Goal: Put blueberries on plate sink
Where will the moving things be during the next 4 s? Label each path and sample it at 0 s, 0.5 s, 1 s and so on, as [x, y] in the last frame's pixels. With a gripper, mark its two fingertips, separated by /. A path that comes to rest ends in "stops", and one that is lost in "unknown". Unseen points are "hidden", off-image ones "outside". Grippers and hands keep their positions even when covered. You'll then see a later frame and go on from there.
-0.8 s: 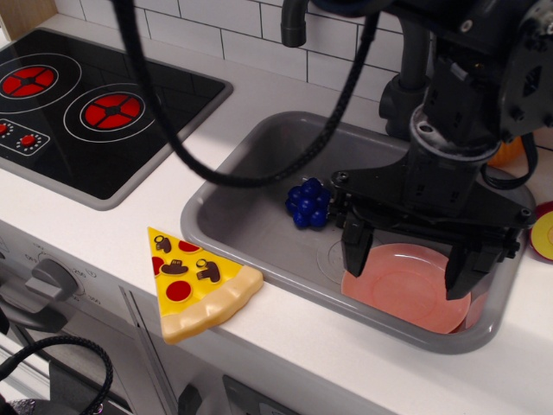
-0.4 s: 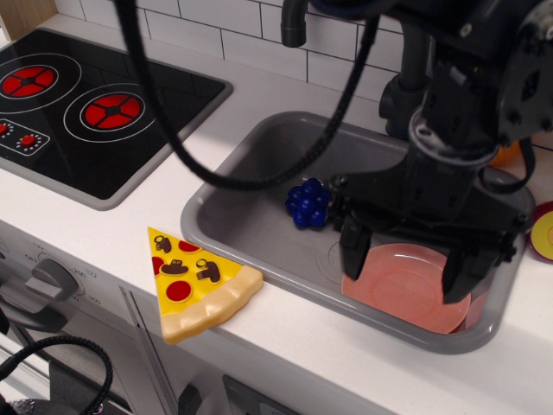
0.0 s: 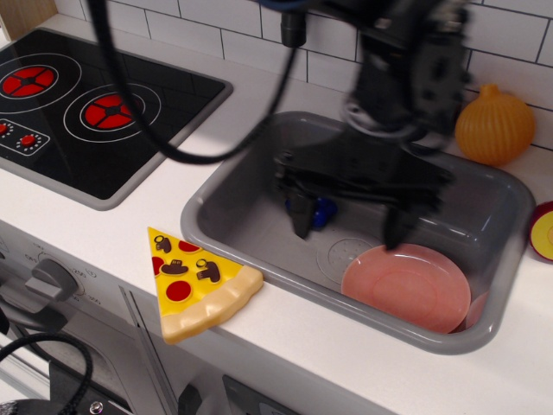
blue toy blueberries: [310, 203] [310, 203] [310, 203] [309, 203] [308, 202] [308, 190] [340, 194] [367, 250] [385, 288]
black robot gripper: [302, 237]/[392, 248] [292, 209]/[370, 214] [281, 182]/[347, 179] [282, 197]/[339, 194] [283, 213]/[331, 209] [288, 197]/[330, 193] [318, 202]/[363, 199] [344, 259]/[393, 257] [359, 294]/[424, 292]

